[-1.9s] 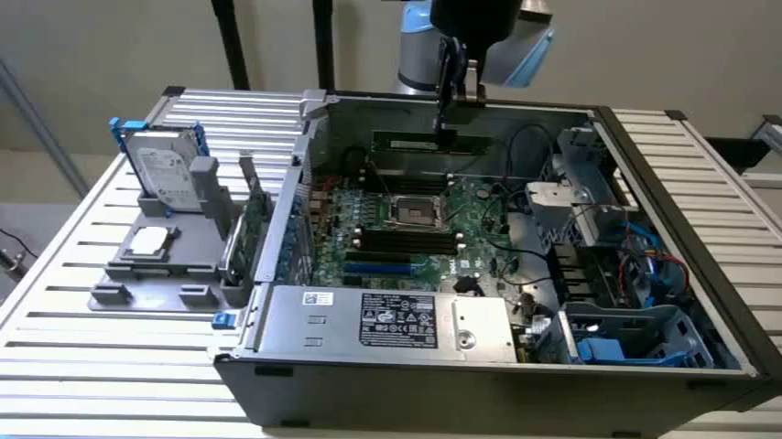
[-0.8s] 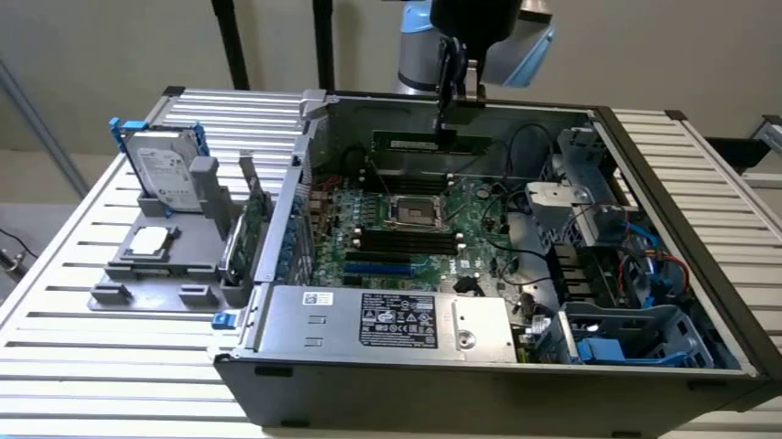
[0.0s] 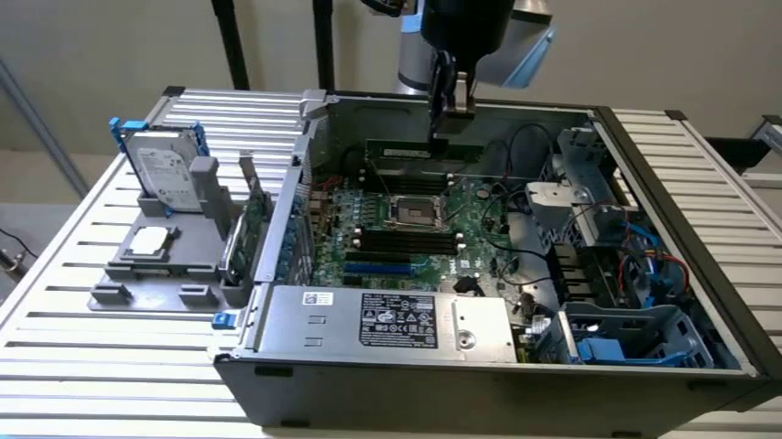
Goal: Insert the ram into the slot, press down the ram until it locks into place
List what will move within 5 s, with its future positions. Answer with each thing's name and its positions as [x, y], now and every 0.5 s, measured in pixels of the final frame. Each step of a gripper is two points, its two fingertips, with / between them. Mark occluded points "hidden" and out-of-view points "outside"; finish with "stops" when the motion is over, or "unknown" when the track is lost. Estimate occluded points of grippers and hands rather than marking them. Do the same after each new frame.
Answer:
green RAM stick: [424, 152] [420, 159] [416, 165] [412, 171] [408, 177] [407, 182] [406, 187] [404, 192] [404, 197] [407, 202] [409, 206]
gripper: [441, 138]/[442, 140] [433, 144]/[433, 145] [428, 149]/[428, 150] [426, 155]/[426, 156] [424, 160]/[424, 161] [422, 166]/[422, 167] [420, 171]/[421, 172] [419, 176]/[419, 177] [417, 180]/[418, 182] [419, 185]/[419, 186] [421, 190]/[421, 191]

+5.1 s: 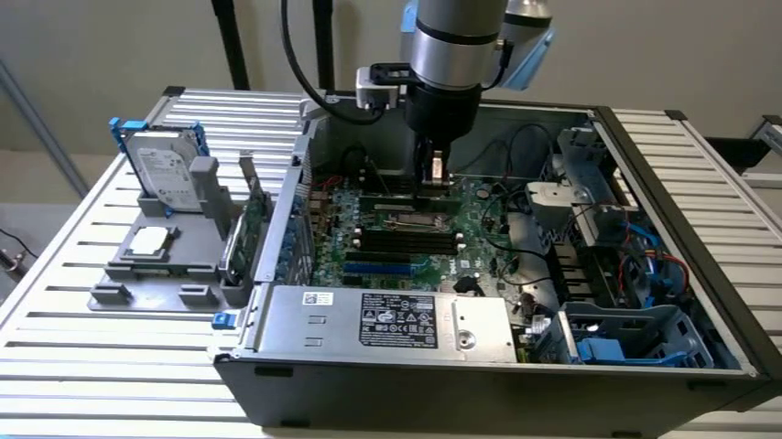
green RAM stick: [409, 207] [410, 211] [409, 216] [409, 221] [408, 226] [409, 228] [409, 229] stops
gripper: [421, 190]/[421, 191] [421, 195]/[421, 196] [420, 199]/[420, 200] [419, 204]/[419, 205] [419, 208]/[419, 209] [419, 210]/[419, 212] [419, 212]/[419, 213] stops

